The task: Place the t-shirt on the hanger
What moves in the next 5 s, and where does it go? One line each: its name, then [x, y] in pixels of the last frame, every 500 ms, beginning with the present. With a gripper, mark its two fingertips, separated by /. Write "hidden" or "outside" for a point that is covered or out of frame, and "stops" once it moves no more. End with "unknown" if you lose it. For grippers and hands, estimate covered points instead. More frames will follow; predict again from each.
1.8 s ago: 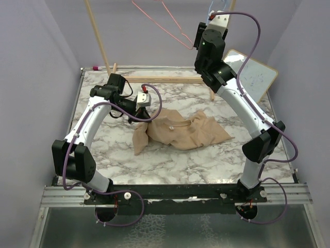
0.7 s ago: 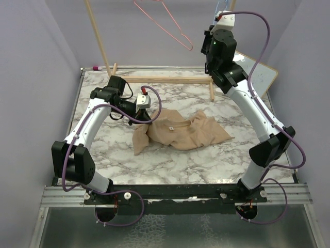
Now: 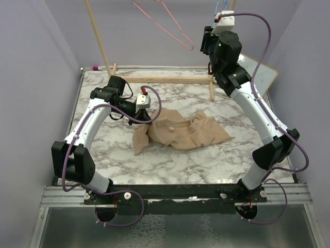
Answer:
blue wire hanger: [217, 21] [216, 18] [206, 20] [207, 20] [207, 20] [208, 20] [208, 23] [208, 32] [204, 80] [201, 116] [197, 118]
robot's left gripper: [153, 122]/[153, 123] [153, 124]/[153, 125] [153, 126]/[153, 127] [153, 128]/[153, 129] [154, 129]/[153, 129] [154, 128]/[154, 129] [154, 128]/[154, 129] [154, 127]/[154, 128] [154, 127]/[154, 128] [155, 125]/[155, 126] [155, 113]/[155, 114]
robot's right gripper: [205, 35]/[213, 35] [213, 22]/[232, 25] [207, 14]/[223, 18] [198, 17]/[211, 21] [199, 26]/[201, 27] [199, 23]/[200, 23] [197, 28]/[198, 28] [198, 40]/[199, 40] [205, 86]/[206, 86] [202, 127]/[203, 127] [205, 120]/[206, 120]

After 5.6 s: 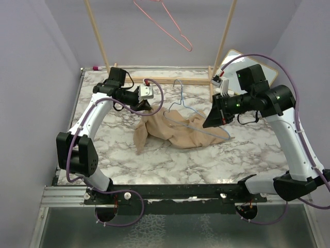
tan t-shirt: [178, 129] [173, 128] [168, 127] [165, 127] [162, 127] stops
blue wire hanger: [192, 118] [184, 120] [176, 122] [175, 126] [174, 131] [178, 126] [184, 118] [186, 118] [187, 119] [186, 119] [182, 118]
robot's left gripper: [151, 108]/[151, 108] [148, 109]/[148, 109] [147, 112]/[147, 113] [146, 115]/[146, 116] [146, 116]/[146, 116] [146, 117]/[146, 117] [149, 105]/[149, 106] [142, 104]/[142, 104] [130, 104]/[130, 104] [127, 102]/[127, 103] [127, 105]/[127, 106]
robot's right gripper: [203, 126]/[204, 125] [199, 130]/[199, 130] [191, 128]/[191, 128] [193, 134]/[195, 133] [188, 135]/[191, 133] [185, 133]/[185, 133] [191, 118]/[191, 118] [200, 117]/[201, 116] [202, 123]/[202, 122] [197, 121]/[197, 120] [192, 118]/[192, 118]

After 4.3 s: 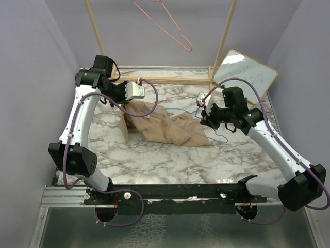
tan t-shirt: [162, 126] [162, 126] [162, 126] [160, 126] [158, 126] [156, 126] [155, 125] [154, 124] [152, 124] [150, 122] [150, 118]
blue wire hanger: [187, 120] [184, 118] [180, 117] [176, 116] [171, 116] [171, 116] [173, 114] [174, 111] [174, 108] [177, 102] [182, 95]
robot's left gripper: [128, 102]/[128, 103] [127, 105]/[127, 105] [127, 105]/[127, 106] [127, 105]/[127, 105] [127, 103]/[127, 104] [129, 102]/[129, 103] [137, 98]/[137, 99] [138, 93]/[138, 93] [141, 88]/[141, 89] [147, 89]/[147, 90] [143, 78]/[144, 79]
robot's right gripper: [200, 122]/[201, 121] [194, 119]/[194, 118] [190, 118]/[190, 118] [183, 119]/[184, 118] [174, 117]/[174, 116] [180, 115]/[180, 115] [175, 116]/[175, 115] [181, 109]/[182, 108] [182, 107]/[182, 106] [186, 98]/[187, 97] [199, 95]/[199, 95]

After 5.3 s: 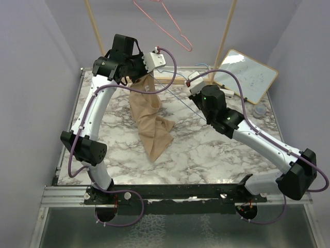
tan t-shirt: [150, 117] [149, 119] [147, 121] [146, 122] [145, 123] [145, 125] [146, 128] [146, 129] [146, 130] [144, 126] [141, 122]
blue wire hanger: [185, 90] [179, 96] [173, 103] [169, 110] [168, 117] [168, 119] [168, 120] [169, 119] [170, 118] [168, 119] [166, 118]
robot's left gripper: [144, 73]/[145, 73] [141, 62]/[142, 63] [140, 78]/[140, 79] [135, 81]/[135, 81] [132, 87]/[132, 88] [134, 84]/[134, 85] [142, 91]/[142, 92] [138, 98]/[138, 99] [132, 92]/[135, 103] [115, 86]/[120, 99] [126, 89]/[127, 102]
robot's right gripper: [199, 92]/[200, 91] [188, 94]/[189, 94] [178, 104]/[179, 103] [172, 114]/[172, 114] [176, 122]/[177, 121] [177, 127]/[177, 127] [173, 121]/[173, 121] [177, 117]/[177, 116] [175, 119]/[176, 118] stops

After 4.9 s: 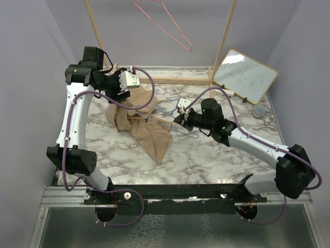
tan t-shirt: [141, 122] [141, 122] [141, 122] [141, 122] [141, 122] [145, 123] [145, 123] [145, 121] [147, 119] [147, 120] [146, 123]
blue wire hanger: [166, 118] [166, 119] [166, 119] [166, 119] [164, 115] [163, 113] [165, 111] [168, 109] [171, 107] [172, 108] [174, 108]
robot's left gripper: [124, 86]/[126, 99] [127, 96]/[128, 107] [129, 100]/[129, 102] [129, 101]/[129, 101] [135, 96]/[135, 96] [145, 91]/[145, 91] [154, 89]/[154, 90] [157, 80]/[157, 81] [159, 75]/[159, 76] [165, 81]/[166, 82] [167, 89]/[168, 89]
robot's right gripper: [174, 120]/[174, 120] [174, 121]/[174, 120] [174, 121]/[174, 121] [173, 121]/[174, 121] [171, 118]/[171, 117] [169, 113]/[169, 112] [169, 110]/[170, 110] [173, 108]/[174, 108] [182, 106]/[182, 105] [177, 108]/[178, 107] [176, 105]/[177, 105]

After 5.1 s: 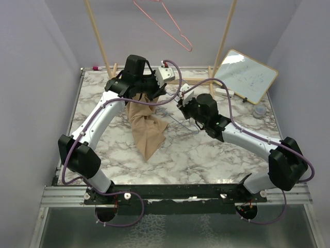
robot's left gripper: [166, 92]/[167, 93] [160, 89]/[164, 101] [148, 74]/[152, 88] [136, 69]/[137, 82] [144, 96]/[143, 108] [142, 84]/[142, 97] [142, 87]/[143, 92] [142, 90]/[142, 91] [145, 78]/[145, 79] [157, 78]/[157, 78] [160, 88]/[160, 89]

